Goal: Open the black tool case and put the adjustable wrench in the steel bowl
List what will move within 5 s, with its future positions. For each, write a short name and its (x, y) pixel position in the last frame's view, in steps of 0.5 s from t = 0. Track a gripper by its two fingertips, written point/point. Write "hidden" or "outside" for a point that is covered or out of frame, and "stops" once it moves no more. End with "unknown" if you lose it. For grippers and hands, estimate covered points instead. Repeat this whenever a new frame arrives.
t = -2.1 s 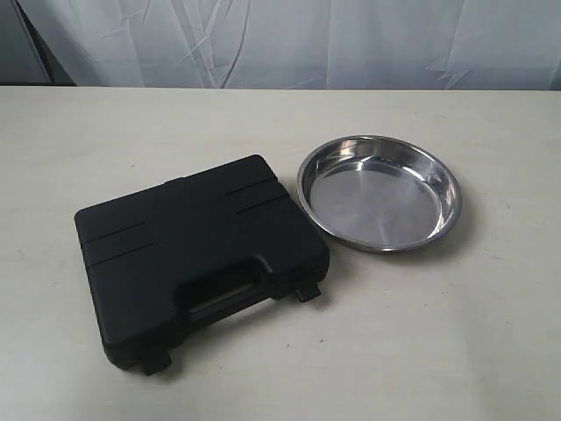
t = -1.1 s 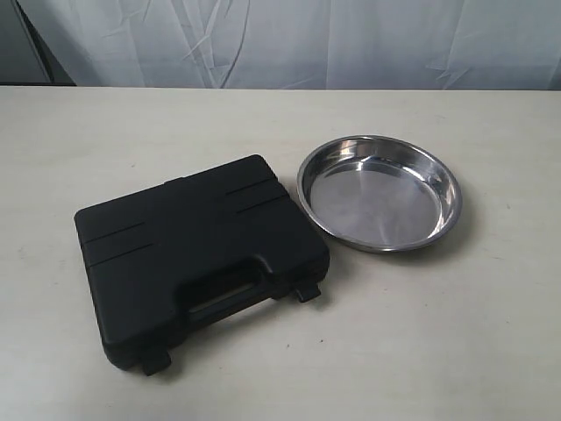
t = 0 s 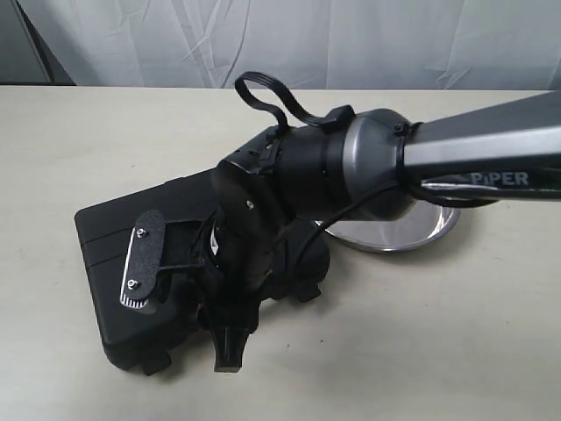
black tool case: (201, 260) (201, 260) (201, 258) (197, 254) (182, 246) (172, 233) (167, 222) (180, 242) stops
robot's right gripper: (216, 334)/(219, 288) (224, 328)/(223, 287) (224, 318)/(223, 294) (208, 275)/(207, 252) (171, 174)/(168, 161) (138, 114)/(138, 114) (166, 52)/(166, 52) (180, 103)/(180, 103) (158, 356)/(158, 356) (216, 161)/(216, 161) (188, 246)/(189, 246)

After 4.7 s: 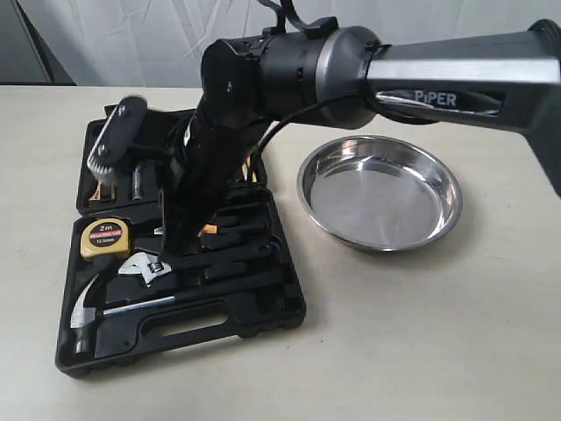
adjustable wrench with black handle: (195, 262) (195, 262) (195, 263) (196, 264) (231, 231) (295, 168) (389, 153) (384, 183) (380, 205) stops
robot's right gripper: (176, 207)/(176, 207) (191, 254)/(192, 242) (193, 280)/(194, 246) (192, 278)/(192, 259) (179, 270)/(181, 251) (165, 248)/(169, 228) (369, 149)/(381, 140) (357, 175)/(370, 167) (359, 162)/(376, 153) (410, 133)/(410, 133) (486, 217)/(487, 217)

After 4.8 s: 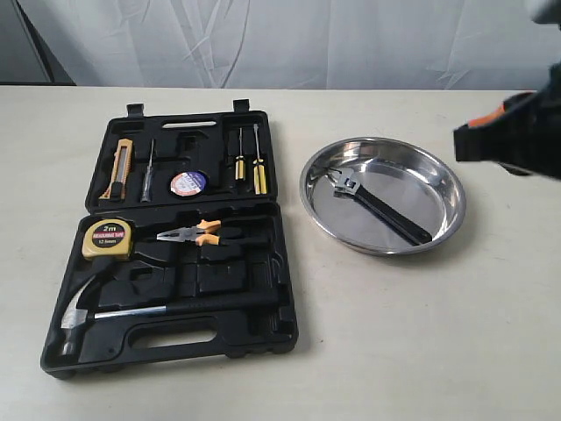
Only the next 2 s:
robot's right gripper: (462, 138)/(462, 137) (517, 267)/(517, 267) outside outside outside

